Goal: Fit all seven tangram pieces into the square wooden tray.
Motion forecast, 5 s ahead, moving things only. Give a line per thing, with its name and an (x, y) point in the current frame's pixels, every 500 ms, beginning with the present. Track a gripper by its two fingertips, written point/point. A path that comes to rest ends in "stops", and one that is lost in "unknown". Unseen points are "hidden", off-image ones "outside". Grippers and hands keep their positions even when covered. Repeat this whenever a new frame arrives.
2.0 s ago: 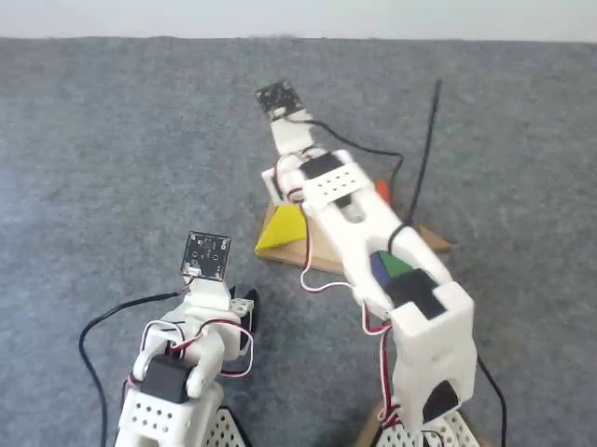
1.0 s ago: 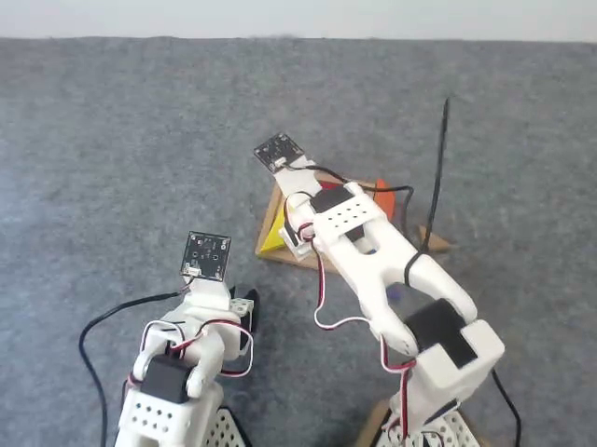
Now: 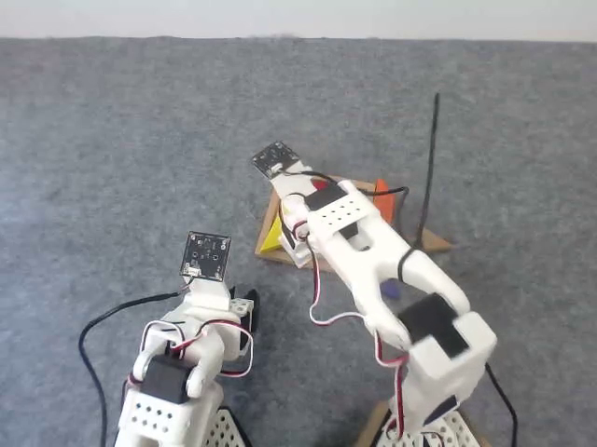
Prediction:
right gripper: (309, 237)/(321, 229) (309, 225)/(321, 217) (315, 221)/(327, 213) (329, 227)/(341, 220) (382, 232)/(396, 226) (431, 232)/(446, 226) (420, 227)/(435, 220) (395, 214)/(412, 207) (378, 201)/(400, 196) (377, 204)/(400, 201) (383, 206)/(406, 206)

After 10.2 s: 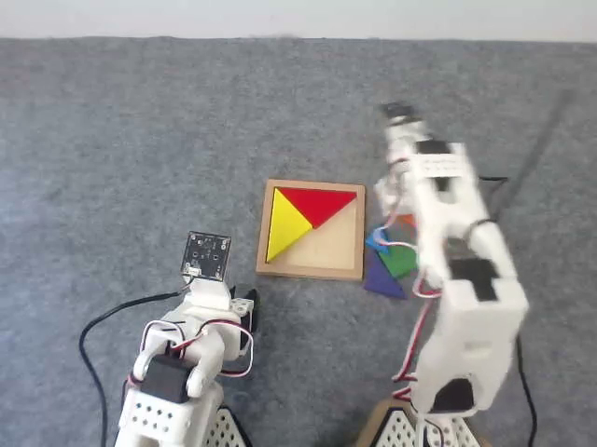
orange parallelogram: (408, 208) (408, 208) (409, 208) (409, 208) (412, 208) (413, 208) (413, 208) (425, 205) (445, 203) (464, 201) (462, 200)
right gripper: (397, 203)/(420, 198) (395, 203)/(419, 197) (388, 207)/(413, 199) (393, 205)/(417, 199) (401, 202)/(424, 198) (400, 207)/(423, 202) (396, 211)/(421, 205) (413, 203)/(435, 200) (435, 196)/(457, 195) (453, 191)/(475, 189) (451, 189)/(473, 183)

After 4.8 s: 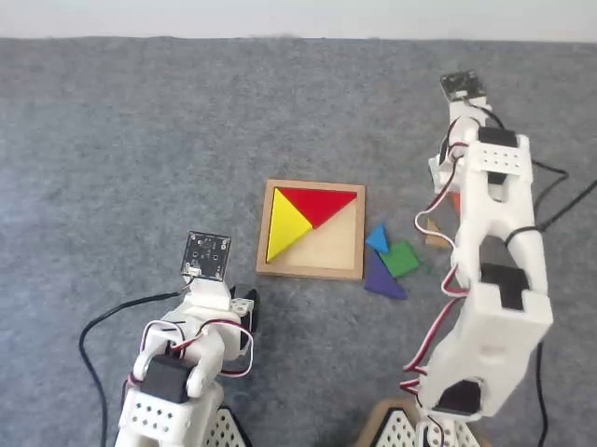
square wooden tray: (312, 229) (312, 229) (312, 229) (312, 229) (312, 229) (312, 229) (313, 229) (327, 231) (339, 232) stops
large yellow triangle: (285, 224) (285, 224) (285, 224) (285, 224) (285, 224) (285, 224) (287, 225) (300, 228) (310, 231) stops
large red triangle: (317, 203) (317, 203) (317, 203) (317, 203) (317, 203) (317, 203) (318, 203) (329, 204) (337, 205) stops
orange parallelogram: (463, 200) (462, 200) (461, 200) (452, 197) (403, 193) (341, 219) (339, 225) (351, 226) (361, 227) stops
small blue triangle: (378, 240) (378, 240) (378, 240) (378, 240) (378, 240) (378, 240) (380, 239) (394, 234) (405, 229) stops
green square: (399, 260) (399, 260) (399, 260) (399, 260) (399, 260) (399, 260) (400, 260) (407, 258) (413, 257) stops
medium purple triangle: (382, 279) (382, 279) (382, 279) (382, 279) (382, 279) (382, 279) (383, 280) (397, 286) (408, 291) stops
right gripper: (451, 186)/(474, 182) (451, 192)/(473, 185) (451, 198)/(472, 188) (442, 198)/(463, 188) (393, 187)/(415, 185) (331, 213)/(354, 213) (329, 219)/(351, 218) (338, 217)/(362, 216) (347, 211)/(372, 209) (387, 222)/(411, 217) (424, 236)/(446, 228)

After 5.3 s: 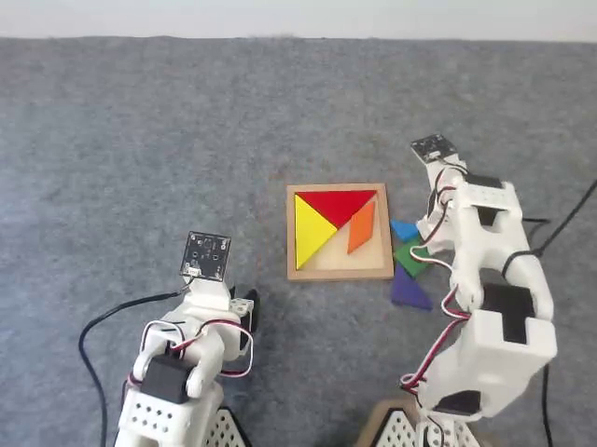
small blue triangle: (405, 229) (404, 229) (396, 213) (395, 213) (395, 213) (395, 212) (395, 211) (395, 210) (396, 210) (399, 211) (402, 211)
right gripper: (436, 237)/(457, 227) (426, 233)/(449, 223) (409, 222)/(434, 221) (410, 226)/(434, 222) (414, 227)/(436, 221) (408, 232)/(430, 225) (410, 234)/(430, 227) (412, 237)/(431, 230) (395, 236)/(412, 230) (363, 235)/(380, 229) (332, 233)/(349, 227)

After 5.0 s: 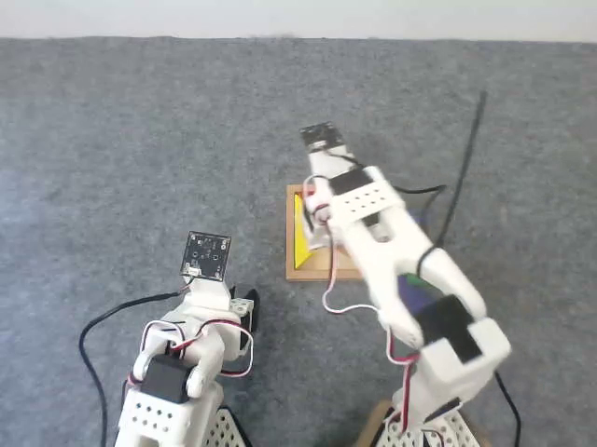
orange parallelogram: (360, 227) (361, 227) (372, 224) (373, 223) (373, 223) stops
right gripper: (332, 233)/(349, 227) (326, 232)/(343, 227) (345, 226)/(363, 223) (359, 227)/(377, 223) (373, 227)/(392, 222) (386, 227)/(407, 221) (401, 259)/(422, 253) (404, 272)/(428, 266) (404, 270)/(429, 265) (406, 267)/(431, 263) (409, 264)/(434, 261)

